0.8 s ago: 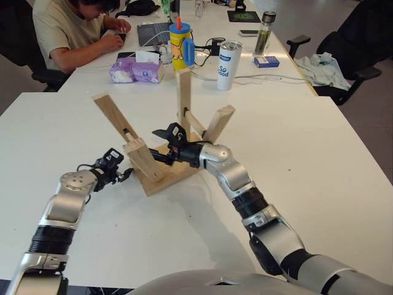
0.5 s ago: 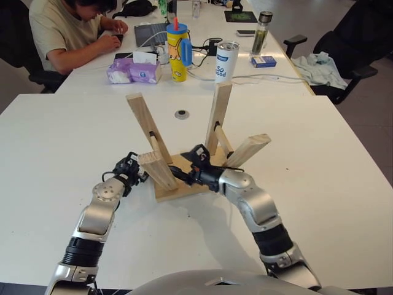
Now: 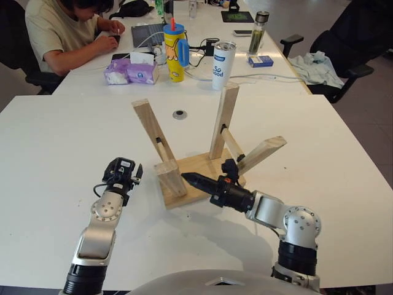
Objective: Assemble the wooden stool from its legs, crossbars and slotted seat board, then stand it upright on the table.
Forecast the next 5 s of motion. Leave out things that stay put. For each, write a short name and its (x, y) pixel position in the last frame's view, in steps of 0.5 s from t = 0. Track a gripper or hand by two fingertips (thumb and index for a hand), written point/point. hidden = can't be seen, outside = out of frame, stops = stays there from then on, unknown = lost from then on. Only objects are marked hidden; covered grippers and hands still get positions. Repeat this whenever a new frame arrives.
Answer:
wooden stool: (198, 156) (190, 159) (190, 158) (190, 157) (195, 150) (205, 138) (211, 127) (202, 139) (201, 146) (200, 146) (201, 142)
left gripper: (114, 161)/(141, 163) (119, 175)/(147, 183) (124, 186)/(146, 193) (130, 186)/(151, 195) (132, 175)/(153, 184) (136, 158)/(157, 165) (139, 146)/(158, 154) (143, 159)/(160, 166) (159, 167)/(173, 182) (165, 171)/(177, 187) (171, 171)/(181, 181)
right gripper: (181, 175)/(186, 173) (200, 213)/(209, 195) (234, 201)/(246, 187) (236, 182)/(248, 171) (237, 180)/(249, 170) (242, 178)/(255, 170) (251, 168)/(264, 162) (253, 135)/(271, 129) (257, 134)/(276, 128) (257, 147)/(274, 140) (260, 146)/(276, 141)

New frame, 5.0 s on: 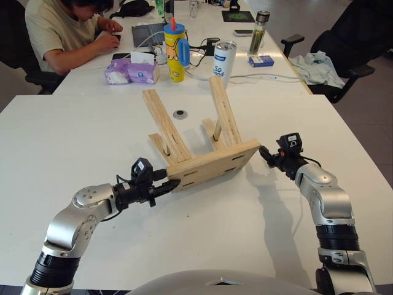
wooden stool: (201, 142) (210, 120) (161, 84) (154, 87) (154, 87) (145, 79) (144, 76) stops
left gripper: (171, 171)/(181, 181) (175, 136)/(185, 138) (109, 63)/(114, 62) (96, 85)/(101, 83) (119, 116)/(123, 113) (112, 119)/(126, 129) (92, 101)/(114, 107) (142, 116)/(167, 115) (142, 93)/(170, 95) (153, 85)/(180, 89) (156, 87)/(183, 91)
right gripper: (260, 146)/(276, 141) (260, 150)/(278, 147) (263, 147)/(282, 147) (257, 146)/(276, 146) (254, 147)/(273, 146) (243, 148)/(262, 145) (233, 139)/(251, 135) (239, 119)/(259, 117) (223, 103)/(246, 101) (221, 100)/(241, 98) (224, 97)/(245, 97)
human hand on the left: (115, 37)/(120, 41) (114, 37)/(119, 42) (115, 37)/(120, 41) (116, 37)/(122, 42) (115, 36)/(120, 40) (113, 38)/(118, 40) (114, 38)/(120, 41) (112, 38)/(118, 41) (106, 56)/(112, 60) (106, 59)/(113, 64) (105, 60)/(112, 65)

